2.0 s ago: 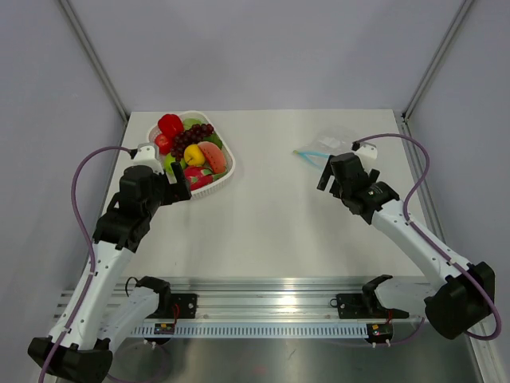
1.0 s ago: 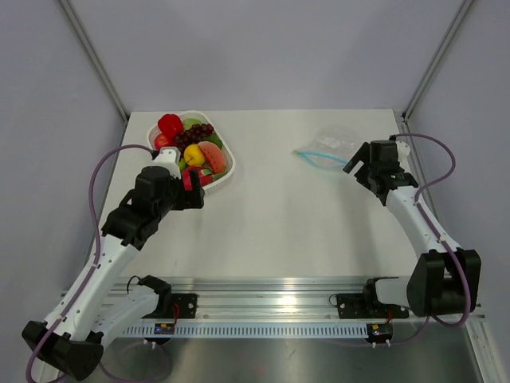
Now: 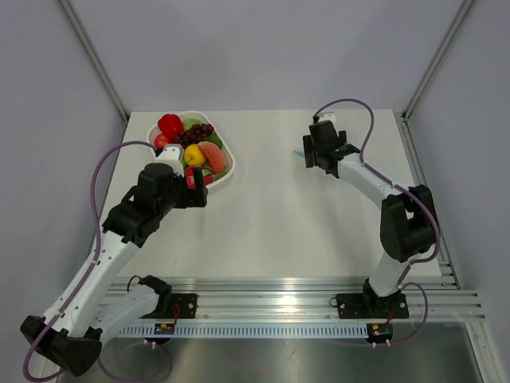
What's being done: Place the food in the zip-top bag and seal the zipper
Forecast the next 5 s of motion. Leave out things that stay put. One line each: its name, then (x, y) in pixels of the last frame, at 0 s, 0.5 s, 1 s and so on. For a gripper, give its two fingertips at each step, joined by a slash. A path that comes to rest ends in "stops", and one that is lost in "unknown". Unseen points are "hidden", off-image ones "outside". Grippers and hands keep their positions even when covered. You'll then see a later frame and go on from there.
clear zip-top bag with blue zipper: (328, 148) (328, 148) (328, 148) (326, 149) (315, 155) (296, 171) (292, 180) (294, 185) (295, 187) stops
robot's left gripper: (177, 189)/(206, 190) (176, 190)/(206, 191) (176, 191)/(205, 192) (175, 193)/(204, 193) (212, 182)/(236, 181) (245, 177)/(267, 176) (257, 183)/(277, 183) (269, 183)/(269, 183) (259, 181)/(273, 182) (219, 161)/(244, 160) (225, 170)/(246, 171)
robot's right gripper: (314, 160)/(337, 157) (321, 171)/(337, 159) (320, 161)/(330, 151) (329, 151)/(329, 151) (315, 147)/(315, 147) (291, 174)/(291, 174) (287, 176)/(287, 176) (294, 185)/(294, 185) stops

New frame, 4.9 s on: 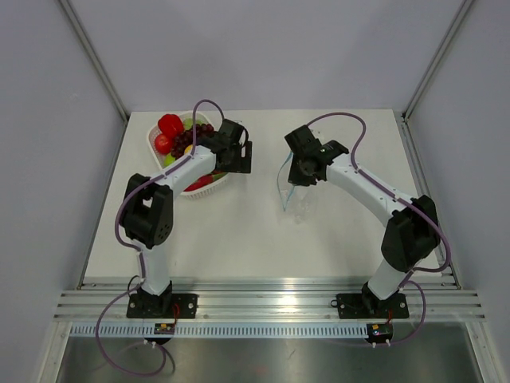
clear zip-top bag with blue zipper: (296, 188) (300, 190) (300, 190) (300, 190) (303, 193) (303, 193) (303, 193) (280, 187) (268, 189) stops
white plastic basket: (191, 155) (197, 163) (202, 168) stops
watermelon slice: hidden hidden (223, 181) (223, 181) (223, 181) (225, 180) (221, 173) (226, 156) (247, 155) (253, 162) (253, 170)
round yellow fruit with stem: (194, 156) (200, 164) hidden (204, 173) (204, 173) (204, 173) (204, 173) (204, 173) (204, 173) (204, 173) hidden
bunch of purple grapes: (190, 139) (200, 146) (206, 153) (207, 154) (207, 154) (207, 154) (207, 154) (207, 154) hidden hidden hidden
red bell pepper: (171, 125) (182, 130) (189, 134) (190, 134) (190, 134) (190, 134) hidden (190, 134) stops
pink dragon fruit: (198, 177) (198, 189) (197, 195) stops
robot's left gripper: (223, 170)/(246, 171) (229, 189)/(248, 191) (214, 178)/(239, 181) (195, 166)/(219, 164) (210, 168)/(229, 167) (217, 171)/(228, 170) (215, 166)/(220, 166) (216, 142)/(221, 142) (239, 145)/(243, 144) (246, 153)/(250, 152) (248, 162)/(252, 161)
robot's right gripper: (295, 183)/(295, 183) (295, 185)/(295, 185) (294, 185)/(294, 185) (295, 185)/(295, 185) (297, 187)/(297, 187) (297, 188)/(297, 188) (297, 189)/(297, 189) (276, 181)/(276, 181) (264, 183)/(264, 183) (264, 181)/(264, 181) (260, 176)/(260, 176)

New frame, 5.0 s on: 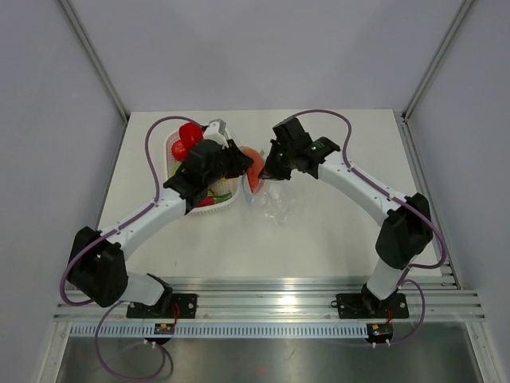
clear zip-top bag with blue zipper: (268, 190) (266, 193) (259, 194) (256, 191) (254, 189) (254, 189) (254, 188) (248, 178) (270, 177) (278, 181) (280, 182)
watermelon slice: (253, 169) (253, 182) (245, 185) (240, 187) (237, 188) (236, 188) (237, 187) (244, 178) (273, 177) (279, 181) (281, 181)
robot's left gripper: (247, 161)/(251, 160) (247, 173)/(252, 173) (239, 177)/(244, 176) (233, 178)/(251, 177) (218, 175)/(228, 174) (217, 189)/(224, 187) (226, 189)/(231, 188) (239, 175)/(239, 175) (252, 179)/(252, 179) (269, 172)/(269, 172) (272, 158)/(272, 158)
robot's right gripper: (260, 176)/(260, 176) (256, 177)/(256, 177) (246, 180)/(246, 180) (244, 181)/(244, 181) (240, 178)/(240, 178) (240, 178)/(240, 178) (240, 178)/(240, 178) (254, 174)/(254, 174) (286, 172)/(286, 172) (290, 175)/(290, 175) (293, 157)/(293, 157)

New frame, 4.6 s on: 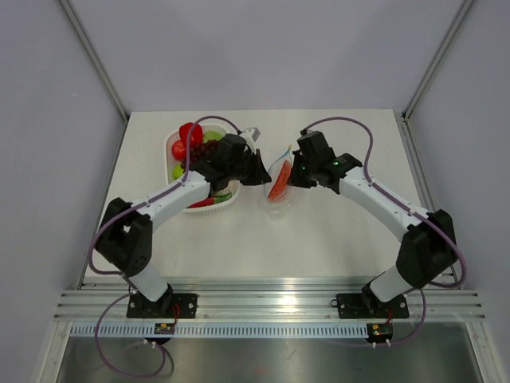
watermelon slice: (280, 181) (281, 181) (283, 182) (292, 196) (275, 181) (285, 191) (286, 193) (285, 194) (283, 194) (280, 193) (278, 193)
robot's left gripper: (271, 179)/(271, 179) (272, 156)/(272, 156) (267, 183)/(267, 183) (265, 203)/(265, 203) (257, 183)/(270, 186) (234, 159)/(253, 161) (197, 170)/(222, 167) (195, 173)/(217, 170) stops
robot's right gripper: (289, 182)/(289, 182) (293, 158)/(293, 158) (292, 171)/(292, 171) (289, 180)/(289, 180) (289, 176)/(289, 176) (279, 176)/(279, 176) (277, 177)/(277, 177) (276, 178)/(276, 178) (273, 178)/(273, 178) stops

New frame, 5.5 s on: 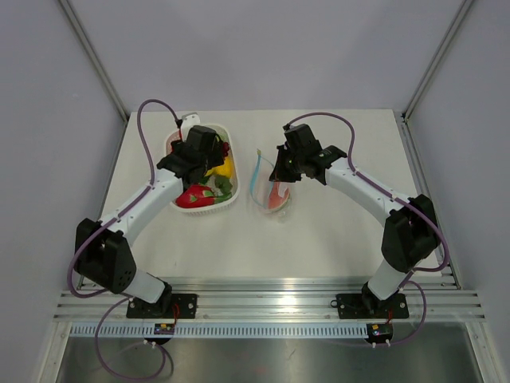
clear zip-top bag with blue zipper: (271, 187) (269, 187) (269, 189) (269, 193) (266, 197) (265, 199) (263, 197) (257, 195) (259, 193) (263, 192) (266, 181)
watermelon slice: (278, 193) (277, 194) (277, 197) (277, 200) (276, 203) (276, 203) (272, 201) (266, 198) (269, 199) (273, 199) (268, 189)
round yellow fruit with stem: (210, 165) (227, 170) (242, 175) (253, 181) (253, 191) (260, 198) (261, 199) (254, 199) (258, 200) (263, 201) (266, 191)
robot's left gripper: (192, 162)/(214, 156) (213, 165)/(234, 162) (245, 171)/(263, 169) (249, 177)/(267, 174) (244, 187)/(263, 185) (236, 190)/(260, 189) (241, 183)/(264, 184) (232, 187)/(252, 186) (240, 189)/(256, 188) (234, 192)/(247, 192) (242, 196)/(244, 196)
robot's right gripper: (271, 179)/(271, 179) (270, 179)/(270, 179) (268, 181)/(268, 181) (271, 187)/(271, 187) (263, 185)/(263, 185) (261, 185)/(261, 185) (259, 182)/(259, 182) (259, 184)/(259, 184) (266, 182)/(266, 182) stops

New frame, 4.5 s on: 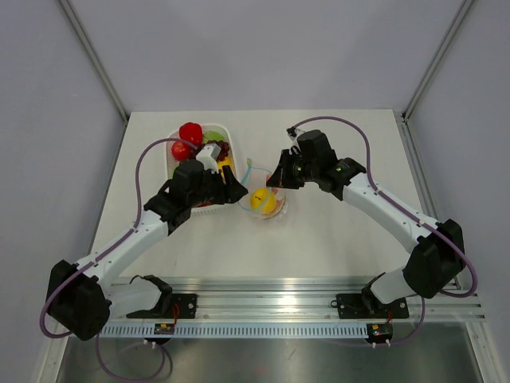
clear zip-top bag with blue zipper: (263, 192) (266, 180) (269, 168) (278, 191) stops
watermelon slice: (273, 199) (267, 189) (261, 179) (283, 192) (285, 192) stops
round yellow fruit with stem: (263, 201) (266, 190) (269, 180) (277, 197) (277, 197) (278, 198) stops
robot's left gripper: (234, 190)/(247, 190) (243, 196)/(244, 196) (265, 174)/(265, 174) (264, 195)/(269, 195) (220, 156)/(240, 155) (185, 171)/(208, 166) (188, 173)/(208, 170) (190, 173)/(213, 170) (183, 159)/(205, 158) (196, 165)/(197, 165) (191, 161)/(209, 160)
robot's right gripper: (268, 183)/(268, 183) (270, 183)/(270, 183) (287, 164)/(287, 164) (294, 192)/(294, 192) (290, 186)/(290, 186) stops

